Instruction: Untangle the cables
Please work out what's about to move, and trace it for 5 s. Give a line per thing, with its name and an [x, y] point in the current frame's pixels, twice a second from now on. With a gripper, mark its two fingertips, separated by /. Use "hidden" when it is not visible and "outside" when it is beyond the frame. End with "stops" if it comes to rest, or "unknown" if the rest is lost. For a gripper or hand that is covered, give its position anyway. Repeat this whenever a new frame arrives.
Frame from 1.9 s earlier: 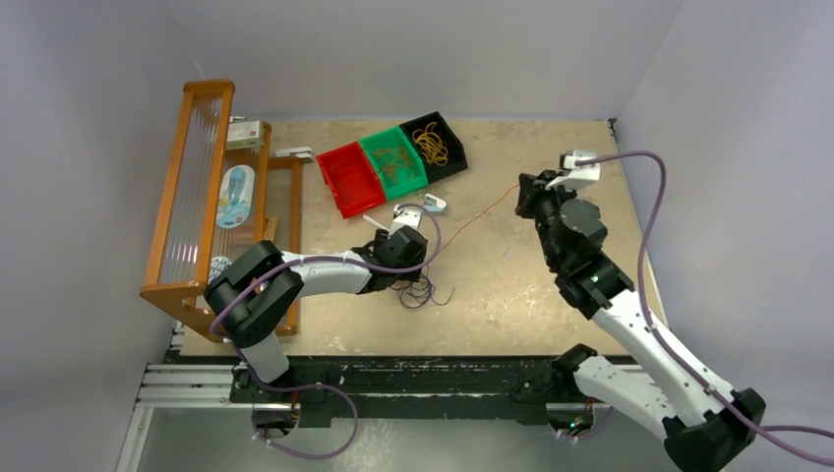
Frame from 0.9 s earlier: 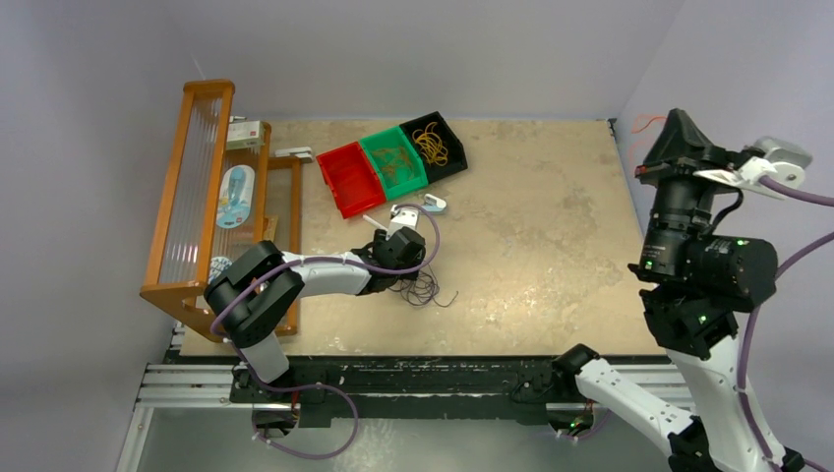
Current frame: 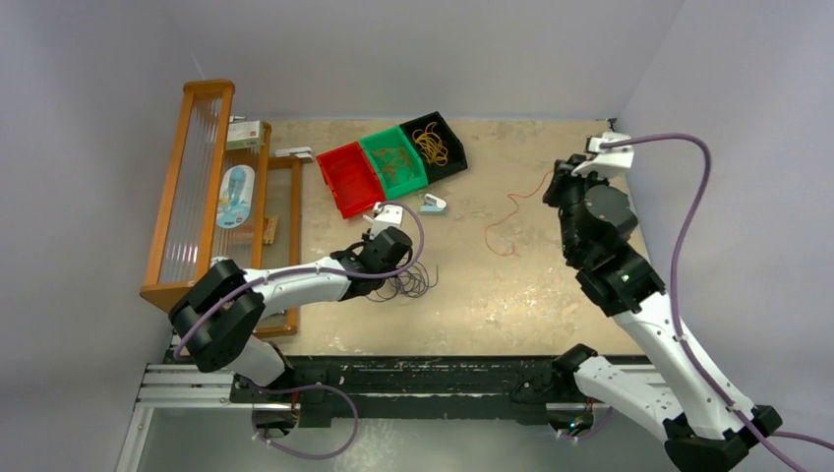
orange cable: [509, 216] [503, 224] [503, 236] [503, 246] [503, 246] [503, 246] [503, 238] [503, 230] [510, 218] [518, 207] [522, 203]
robot's left gripper: [380, 257]/[388, 259] [374, 252]/[387, 254] [374, 252]/[387, 254] [374, 252]/[387, 254] [373, 253]/[387, 255] [373, 253]/[386, 255] [373, 252]/[386, 254] [368, 242]/[389, 243] [357, 232]/[381, 232] [360, 228]/[384, 228] [356, 220]/[380, 219]
robot's right gripper: [559, 159]/[559, 159] [510, 230]/[514, 231] [528, 210]/[548, 217] [499, 209]/[533, 216] [501, 208]/[531, 218] [503, 217]/[524, 225] [512, 228]/[513, 228] [512, 214]/[512, 214] [522, 196]/[522, 196] [534, 175]/[534, 175] [536, 177]/[536, 177]

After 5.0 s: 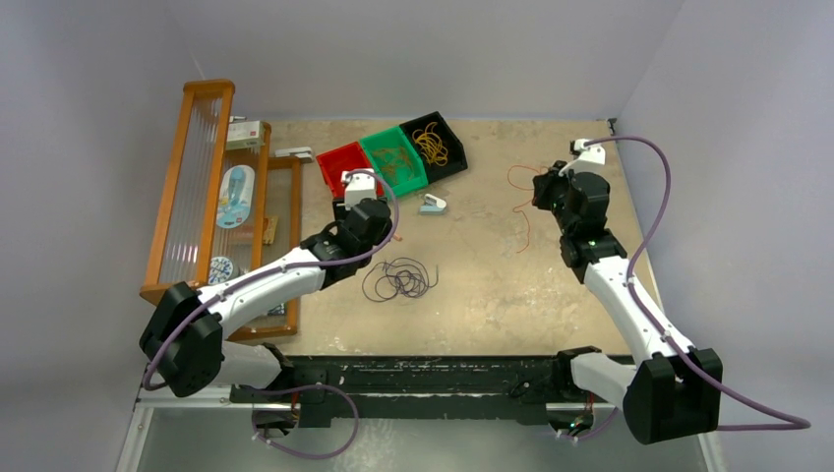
orange cable: [523, 203] [533, 185] [532, 175] [516, 139] [465, 124] [417, 128] [402, 146] [392, 157] stops
robot's left gripper: [356, 220]/[380, 219] [352, 219]/[376, 218] [351, 218]/[375, 217] [350, 220]/[374, 218] [347, 223]/[370, 221] [338, 226]/[361, 222] [326, 223]/[350, 217] stops
robot's right gripper: [537, 177]/[537, 177] [551, 159]/[551, 159] [550, 148]/[550, 148] [536, 115]/[536, 115] [480, 96]/[480, 96] [416, 94]/[416, 94] [385, 112]/[385, 112] [392, 133]/[392, 133] [389, 146]/[389, 146] [387, 163]/[387, 163] [381, 155]/[393, 147]

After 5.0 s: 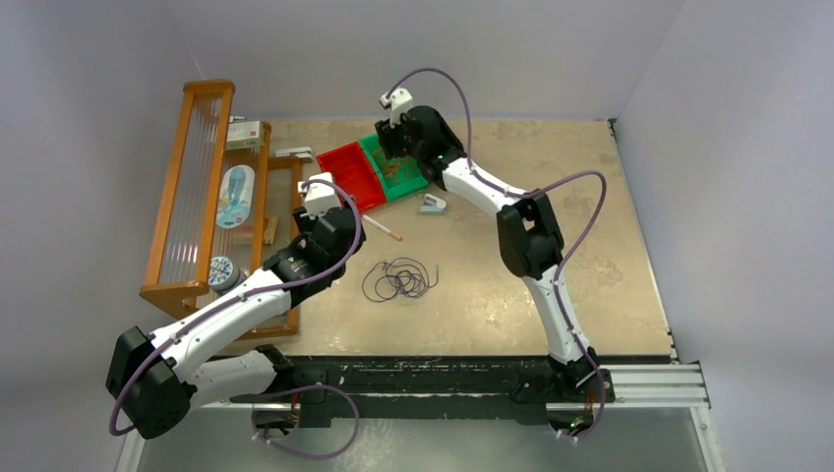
dark purple cable: [412, 278] [412, 278] [412, 278] [412, 278] [412, 278] [411, 272] [405, 239] [407, 232] [408, 227] [401, 185] [373, 149]
robot's left gripper: [323, 223]/[352, 217] [332, 227]/[361, 223] [360, 246]/[383, 246] [374, 266]/[391, 266] [381, 267]/[389, 267] [387, 258]/[388, 258] [392, 210]/[393, 210] [398, 198]/[399, 198] [404, 194]/[405, 194] [373, 150]/[375, 150] [359, 109]/[361, 109]
robot's right gripper: [380, 141]/[396, 132] [394, 140]/[414, 131] [431, 186]/[450, 181] [430, 213]/[447, 209] [431, 214]/[447, 210] [434, 215]/[451, 211] [428, 227]/[449, 216] [410, 215]/[426, 194] [400, 212]/[406, 205] [423, 219]/[430, 217] [431, 234]/[436, 233]

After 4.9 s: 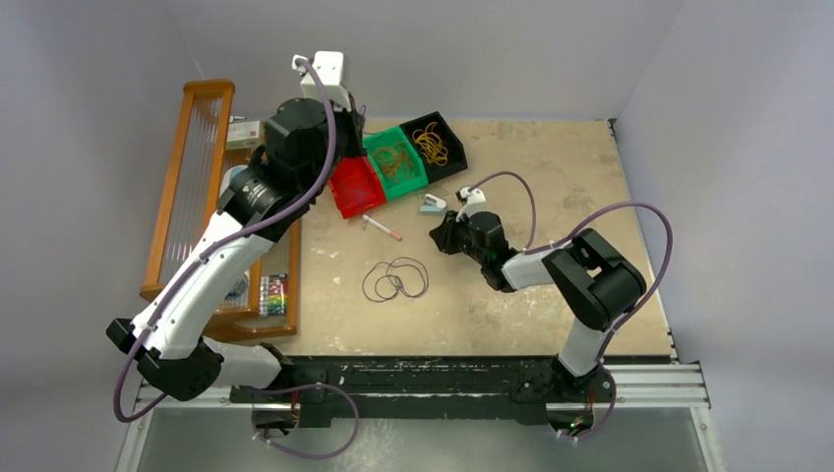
dark purple cable: [369, 141] [405, 204] [347, 178] [339, 163] [340, 154] [349, 179] [351, 184] stops
robot's left gripper: [360, 116]/[363, 116] [347, 99]/[350, 99] [328, 94]/[330, 94] [318, 88]/[320, 88] [318, 69]/[320, 69] [333, 126]/[335, 126] [342, 152]/[344, 152] [362, 135]/[363, 135] [332, 155]/[334, 155] [335, 162]/[336, 162] [324, 133]/[326, 133]
robot's right gripper: [430, 231]/[435, 230] [430, 226]/[438, 223] [437, 220]/[446, 215] [438, 223]/[448, 219] [440, 222]/[450, 218] [440, 222]/[450, 218] [440, 223]/[450, 219] stops

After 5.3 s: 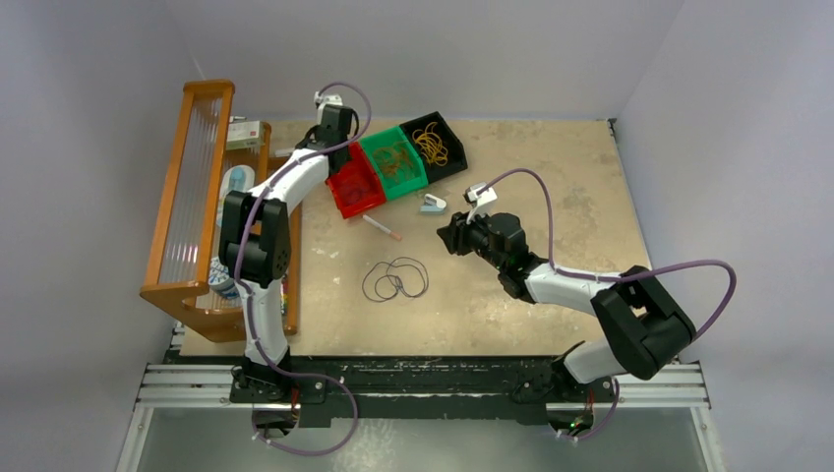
dark purple cable: [395, 280] [395, 280] [395, 280] [395, 280] [395, 280] [395, 280] [395, 280] [397, 269] [401, 254] [398, 244] [395, 234]
robot's left gripper: [332, 156]/[334, 156] [338, 171]/[347, 170] [330, 156]/[350, 153] [368, 226]/[389, 225] [385, 256]/[403, 257] [394, 272]/[408, 273] [395, 281]/[406, 281] [399, 260]/[401, 260] [396, 211]/[397, 211] [389, 185]/[390, 186] [384, 152]/[386, 152]
robot's right gripper: [438, 229]/[448, 225] [437, 230]/[447, 225] [436, 226]/[446, 222] [438, 232]/[449, 228] [436, 237]/[448, 232] [435, 237]/[447, 233] [435, 238]/[445, 234] [431, 235]/[445, 230] [420, 224]/[438, 215] [409, 219]/[426, 210] [409, 229]/[424, 224]

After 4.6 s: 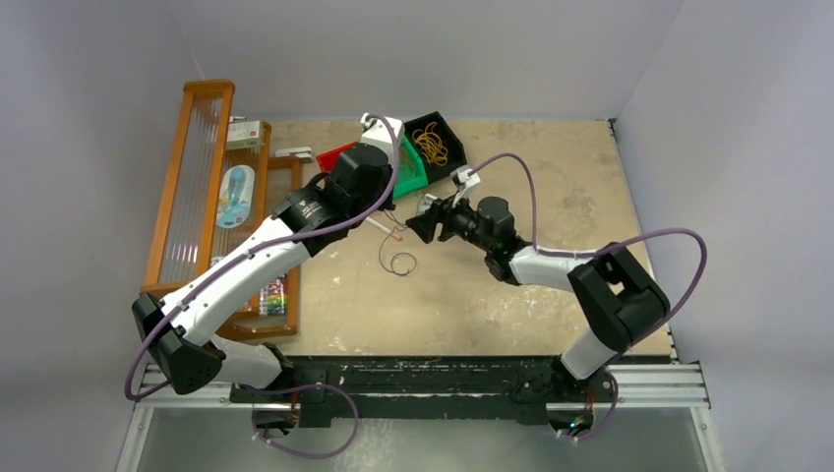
dark purple cable: [397, 243] [395, 233] [393, 224] [395, 211] [390, 194] [359, 149] [340, 135] [331, 137] [330, 140] [342, 171] [349, 185]
robot's left gripper: [388, 182]/[390, 182] [382, 145]/[384, 146] [384, 122]/[386, 122] [385, 123]/[387, 123] [332, 108]/[334, 108] [310, 99]/[312, 99] [290, 89]/[292, 89] [292, 85]/[294, 85] [303, 90]/[305, 90] [317, 118]/[319, 118] [325, 135]/[327, 135]
robot's right gripper: [407, 220]/[424, 211] [411, 228]/[426, 224] [406, 230]/[422, 220] [397, 229]/[404, 225] [409, 220]/[409, 220] [376, 164]/[376, 164] [352, 168]/[352, 168] [347, 180]/[355, 174] [384, 189]/[396, 182] [408, 204]/[421, 196] [419, 211]/[432, 204]

